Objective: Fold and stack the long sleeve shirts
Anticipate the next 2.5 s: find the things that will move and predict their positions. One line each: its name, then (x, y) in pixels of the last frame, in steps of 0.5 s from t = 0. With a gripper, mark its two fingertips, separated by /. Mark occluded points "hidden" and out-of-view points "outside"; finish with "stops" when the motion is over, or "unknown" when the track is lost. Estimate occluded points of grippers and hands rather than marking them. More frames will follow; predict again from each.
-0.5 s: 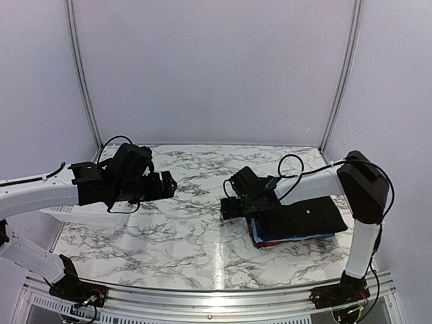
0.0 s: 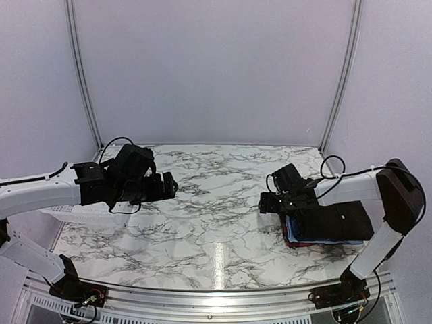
robot's left gripper: (151, 192)/(177, 187) (150, 192)/(177, 186) (144, 176)/(171, 171) (129, 161)/(155, 155) stops
robot's right gripper: (260, 205)/(280, 207) (263, 193)/(287, 195) (263, 162)/(286, 162) (270, 143)/(289, 142) (273, 137)/(292, 137) (272, 137)/(292, 137)

